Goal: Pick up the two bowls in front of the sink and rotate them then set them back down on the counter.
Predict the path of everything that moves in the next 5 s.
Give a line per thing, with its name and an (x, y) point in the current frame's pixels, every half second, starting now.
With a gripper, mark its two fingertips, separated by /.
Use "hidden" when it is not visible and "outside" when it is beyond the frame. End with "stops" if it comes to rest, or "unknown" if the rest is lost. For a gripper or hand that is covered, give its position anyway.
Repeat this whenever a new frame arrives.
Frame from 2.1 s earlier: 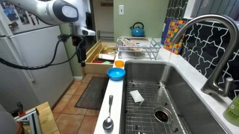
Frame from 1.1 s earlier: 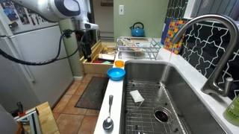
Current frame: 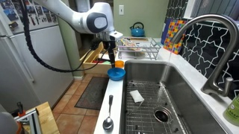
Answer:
blue bowl: (116, 74) (116, 74) (116, 74) (117, 73) (117, 73) (119, 71) (119, 70) (119, 69) (119, 68) (118, 62) (118, 50)
gripper: (114, 67)/(113, 61) (116, 68)/(115, 61) (118, 69)/(117, 62) (118, 69)/(117, 62) (119, 70)/(118, 64) (120, 70)/(119, 65) (120, 69)/(120, 66) (120, 66)/(120, 65) (120, 63)/(120, 63) (117, 59)/(117, 58) (117, 47)/(117, 46)

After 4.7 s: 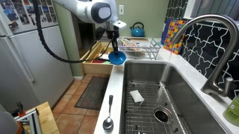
blue bowl: (117, 58) (118, 47) (120, 45) (122, 43) (123, 43) (120, 45) (116, 48) (115, 47) (116, 48) (117, 50) (117, 51)
small orange bowl: hidden hidden hidden (114, 39) (112, 41) (106, 44) (101, 47) (100, 47) (101, 49) (105, 54) (107, 56)
gripper: (117, 54)/(117, 54) (118, 44)/(118, 44) (118, 43)/(118, 43) (119, 41)/(119, 40) (118, 41)/(118, 40) (113, 44)/(112, 44) (107, 46)/(107, 46) (108, 46)/(107, 46) (108, 47)/(107, 47) (110, 52)/(110, 52) (111, 54)/(111, 54)

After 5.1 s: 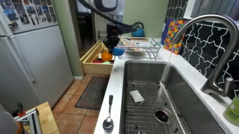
blue bowl: (117, 51) (116, 53) (116, 55) (116, 58) (117, 60) (117, 63) (119, 66) (119, 67) stops
small orange bowl: (107, 57) (107, 58) (108, 61) (110, 65) (111, 68) (113, 72) (115, 74) (115, 75) stops
gripper: (111, 53)/(111, 54) (111, 55)/(111, 55) (112, 58)/(112, 58) (112, 61)/(112, 62) (114, 64)/(114, 65) (115, 67)/(115, 68) (117, 69)/(116, 70) (117, 71)/(116, 71) (117, 71)/(117, 72) (118, 69)/(116, 73) (122, 61)/(117, 68)

